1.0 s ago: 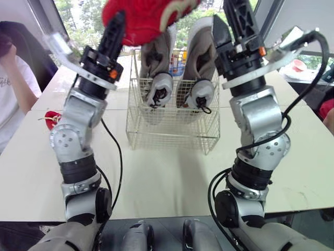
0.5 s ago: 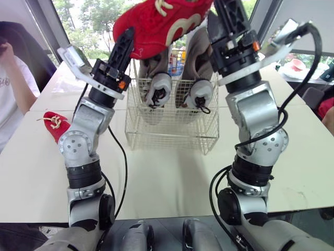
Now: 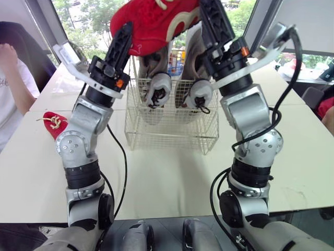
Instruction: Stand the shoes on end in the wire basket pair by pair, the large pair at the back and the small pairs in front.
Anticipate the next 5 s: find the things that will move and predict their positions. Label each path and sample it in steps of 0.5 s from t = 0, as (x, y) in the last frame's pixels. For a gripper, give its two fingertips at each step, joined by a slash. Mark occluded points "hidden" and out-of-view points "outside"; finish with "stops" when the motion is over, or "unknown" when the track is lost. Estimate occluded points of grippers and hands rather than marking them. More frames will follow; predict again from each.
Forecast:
small red shoe with cream laces: (163, 20) (167, 29) (166, 26) (185, 24) (238, 37) (214, 87) (206, 114) (194, 122) stops
small red shoe with cream laces: (64, 130) (64, 130) (64, 130) (64, 130) (64, 130) (64, 130) (64, 130) (64, 130) (64, 130) (64, 130) (64, 118)
left gripper: (124, 27)/(130, 22) (130, 36)/(137, 32) (131, 52)/(140, 49) (132, 92)/(144, 91) (126, 139)/(141, 144) (131, 148)/(150, 159) (116, 121)/(133, 131) (115, 109)/(132, 116) (40, 79)/(44, 84) (30, 110)/(38, 117) (55, 107)/(58, 116)
right gripper: (202, 8)/(204, 0) (207, 11)/(210, 0) (214, 7)/(219, 0) (236, 3)/(240, 0) (279, 3)/(277, 0) (226, 52)/(221, 65) (205, 86)/(203, 104) (211, 86)/(205, 113) (216, 71)/(224, 110) (208, 107)/(227, 147) (217, 101)/(231, 140)

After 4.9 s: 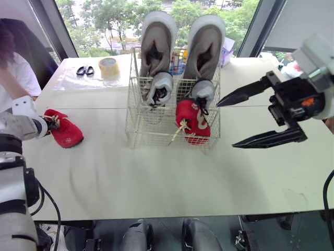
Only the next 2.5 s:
small red shoe with cream laces: (64, 129) (66, 77) (139, 77) (153, 99) (154, 112) (147, 119)
small grey shoe with black laces: (158, 97) (158, 97) (158, 97) (163, 98) (164, 101) (162, 102)
left gripper: (56, 117)/(58, 125) (48, 68)/(55, 76) (123, 65)/(130, 68) (139, 91)/(146, 96) (136, 105)/(148, 118) (117, 138)/(139, 146)
right gripper: (216, 105)/(232, 146) (222, 85)/(227, 116) (234, 88)/(236, 100) (238, 92)/(238, 104) (240, 96)/(239, 108) (236, 107)/(236, 118)

